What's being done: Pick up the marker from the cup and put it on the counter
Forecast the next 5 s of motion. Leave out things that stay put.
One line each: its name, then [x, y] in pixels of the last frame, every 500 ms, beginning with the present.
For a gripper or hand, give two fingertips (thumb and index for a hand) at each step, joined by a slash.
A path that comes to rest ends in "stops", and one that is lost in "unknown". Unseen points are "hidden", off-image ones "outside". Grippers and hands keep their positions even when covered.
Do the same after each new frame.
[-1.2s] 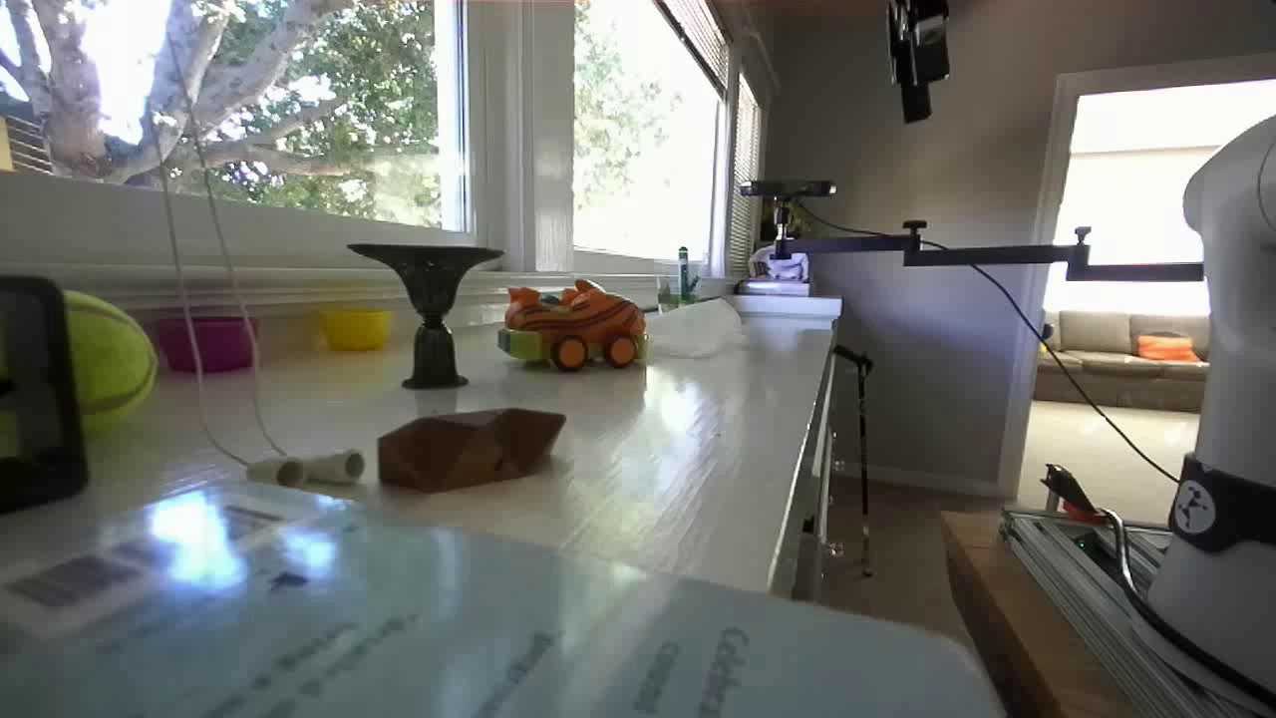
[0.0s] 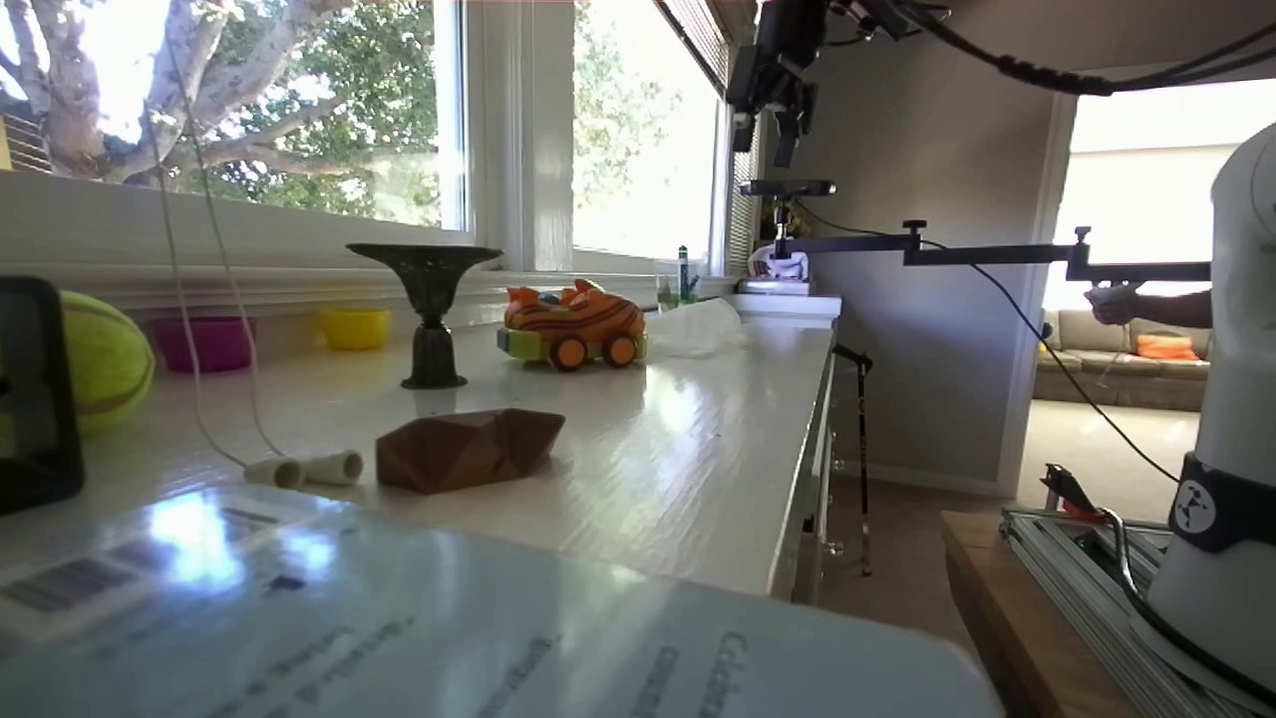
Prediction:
green marker: [684, 281] [684, 281] [684, 281] [684, 281] [684, 281] [684, 283] [681, 278] [654, 218] [630, 155] [657, 171] [699, 226]
operator's hand: [1099, 289]/[1089, 299] [1068, 310]/[1055, 320] [1056, 331]/[1046, 345] [1060, 332]/[1048, 345] [1062, 333]/[1050, 346] [1063, 334]/[1049, 348] [1088, 299]/[1075, 310] [1127, 261]/[1114, 272] [1141, 263]/[1125, 276] [1120, 316]/[1104, 331] [1119, 358]/[1102, 375]
gripper: [779, 168]/[741, 156] [739, 187]/[690, 181] [724, 222]/[673, 220] [708, 248]/[679, 248] [697, 246]/[671, 245] [690, 249]/[670, 249] [686, 250]/[677, 250] [660, 193]/[650, 192] [626, 118]/[615, 116] [663, 144]/[651, 143] [707, 216]/[695, 217]

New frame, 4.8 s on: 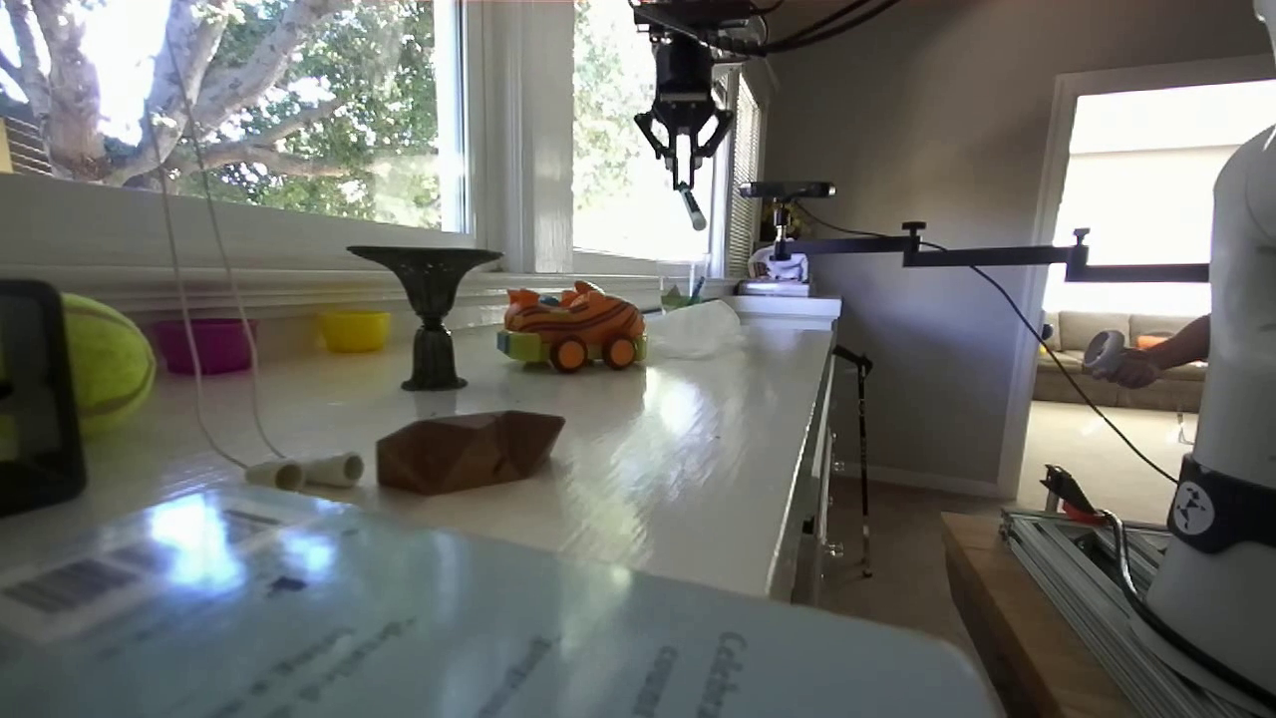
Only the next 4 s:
green marker: [690, 203] [706, 256] [695, 287] [681, 310] [676, 326] stops
operator's hand: [1113, 353]/[1095, 369] [1129, 366]/[1112, 384] [1141, 382]/[1123, 399] [1134, 393]/[1116, 410] [1135, 382]/[1118, 399] [1177, 310]/[1163, 322] [1186, 277]/[1174, 289] outside outside
gripper: [692, 188]/[680, 188] [708, 241]/[696, 242] [700, 269]/[688, 270] [683, 293]/[670, 294] [693, 310]/[669, 312] [704, 266]/[643, 270] [733, 114]/[658, 109] [737, 86]/[679, 58] [706, 132]/[670, 97]

